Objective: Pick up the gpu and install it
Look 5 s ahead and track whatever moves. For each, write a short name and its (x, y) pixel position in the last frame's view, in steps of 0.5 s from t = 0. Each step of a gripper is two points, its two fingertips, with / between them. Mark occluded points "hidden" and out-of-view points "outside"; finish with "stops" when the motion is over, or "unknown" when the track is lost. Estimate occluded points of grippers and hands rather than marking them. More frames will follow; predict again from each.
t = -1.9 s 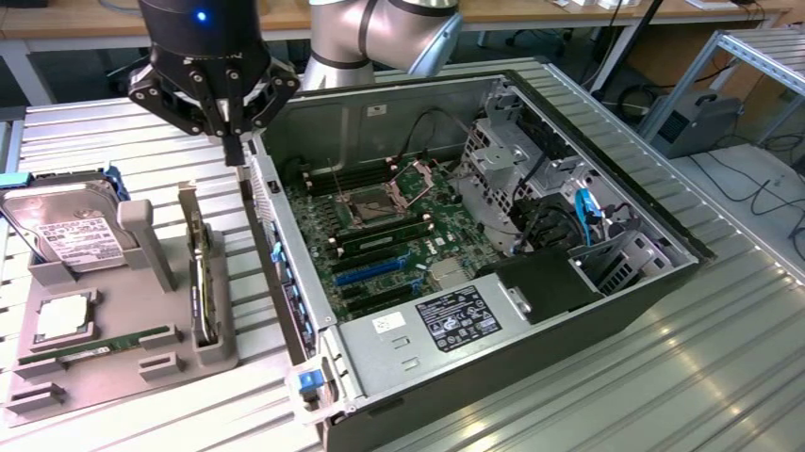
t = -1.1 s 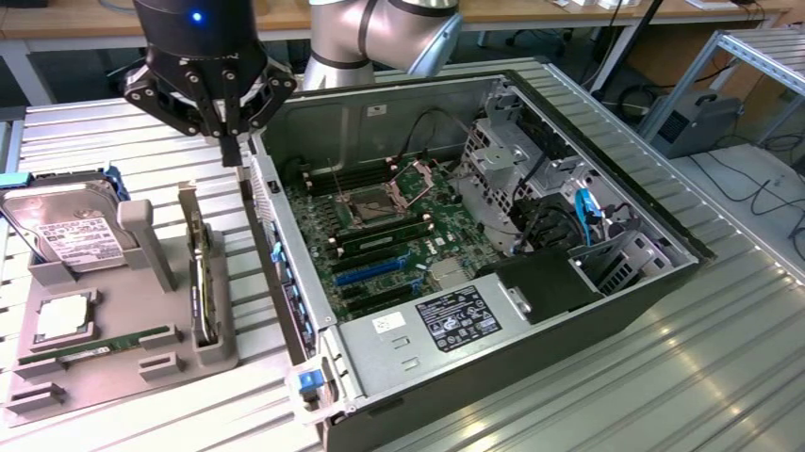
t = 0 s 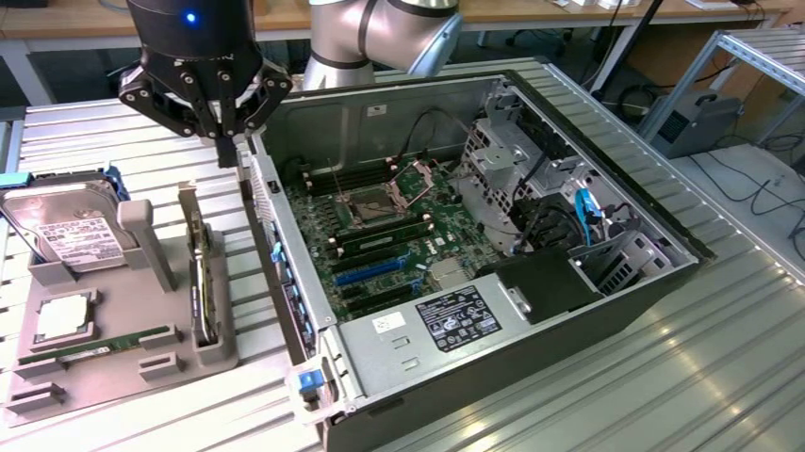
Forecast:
gripper: (230, 160)/(229, 160) (228, 161)/(227, 161) (225, 161)/(225, 161) (224, 162)/(223, 162) (222, 162)/(221, 162) (220, 163)/(219, 163) (218, 163)/(218, 163) (217, 163)/(216, 164) stops

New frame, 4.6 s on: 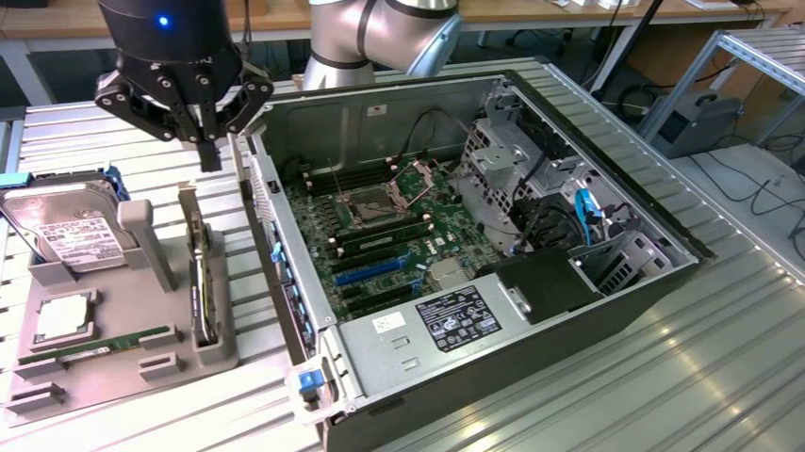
gripper: (213, 164)/(212, 164) (211, 165)/(210, 165) (209, 165)/(209, 165) (207, 166)/(206, 166) (204, 166)/(203, 166) (199, 167)/(199, 167) (191, 175)/(190, 175) (192, 193)/(191, 193) (194, 206)/(193, 206) stops

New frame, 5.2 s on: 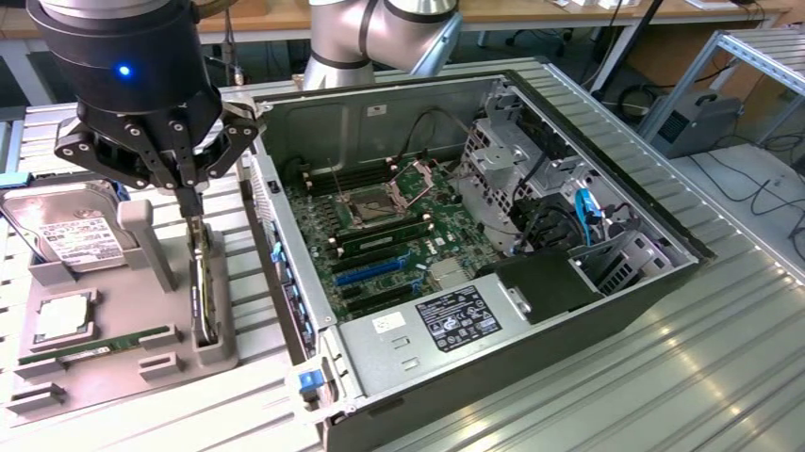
gripper: (194, 208)/(193, 208) (194, 208)/(193, 208) (208, 206)/(179, 210) (214, 204)/(172, 211) (214, 206)/(173, 213) (215, 208)/(174, 215) (215, 209)/(174, 216) stops

